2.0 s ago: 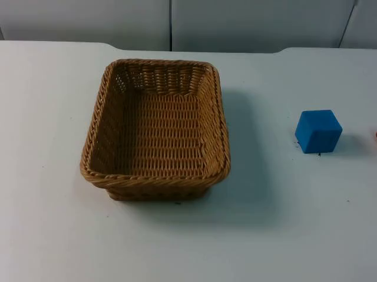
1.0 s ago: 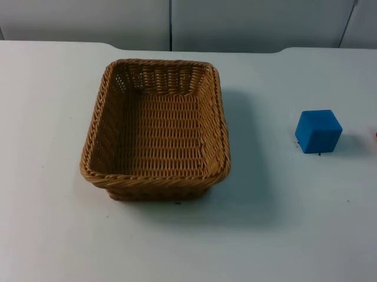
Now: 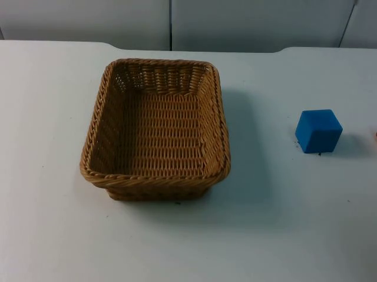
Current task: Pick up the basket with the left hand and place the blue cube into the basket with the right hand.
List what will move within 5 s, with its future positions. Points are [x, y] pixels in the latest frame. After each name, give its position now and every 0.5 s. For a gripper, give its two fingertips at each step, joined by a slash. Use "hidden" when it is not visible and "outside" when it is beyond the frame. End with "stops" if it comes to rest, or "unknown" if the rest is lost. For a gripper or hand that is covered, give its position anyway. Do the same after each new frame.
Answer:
brown wicker basket: [157, 129] [157, 129] [157, 129] [157, 129] [162, 130] [166, 118] [168, 95] [168, 72] [168, 62] stops
left gripper: outside [32, 61]/[76, 58] [56, 84]/[100, 82] [82, 115]/[126, 111] [107, 131]/[132, 129] [116, 121]/[129, 119] [115, 98]/[129, 96] [112, 77]/[127, 75] [110, 69]/[125, 67] stops
right gripper: outside outside outside outside outside outside outside outside outside [321, 74]/[376, 75] [303, 93]/[361, 94]

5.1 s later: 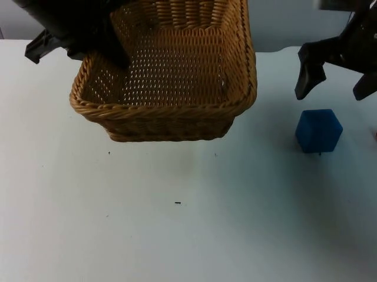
brown wicker basket: [168, 64] [168, 64] [167, 65] [167, 65] [167, 65] [167, 66] [167, 69] [168, 71] [168, 70] [170, 71] [171, 74]
blue cube: [318, 131] [318, 131] [317, 131] [316, 126] [320, 106] hidden hidden [218, 7] [196, 27] [188, 46] [187, 56]
left gripper: [111, 70]/[126, 68] [110, 70]/[126, 68] [110, 70]/[125, 68] [110, 70]/[125, 68] [110, 70]/[125, 68] [110, 70]/[125, 68] [111, 74]/[126, 72] [112, 76]/[127, 74] [113, 76]/[127, 73] stops
right gripper: [299, 98]/[357, 98] [289, 126]/[346, 126] [291, 136]/[338, 134] [297, 135]/[333, 131] [300, 116]/[338, 112] outside outside outside [173, 40]/[215, 33] [166, 60]/[207, 52] [168, 69]/[211, 59]

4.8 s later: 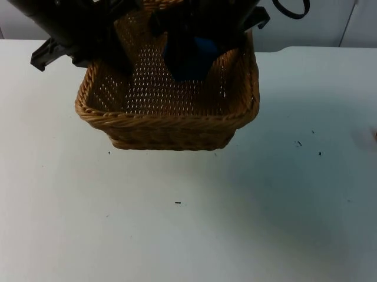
brown wicker basket: [172, 74] [170, 75] [168, 75] [168, 75] [168, 76] [166, 116] [168, 129] [171, 129] stops
blue cube: [191, 55] [182, 58] [181, 56] [181, 56] [180, 58] [176, 101] [176, 115] stops
left gripper: [115, 77]/[130, 75] [114, 78]/[129, 76] [113, 78]/[128, 75] [113, 78]/[128, 75] [113, 79]/[128, 77] [115, 116]/[128, 115] [117, 132]/[131, 130] [113, 138]/[138, 134] [98, 132]/[133, 124] [79, 118]/[119, 106] outside
right gripper: [169, 69]/[210, 59] [167, 69]/[213, 58] [173, 45]/[228, 33] outside outside outside outside outside outside outside outside

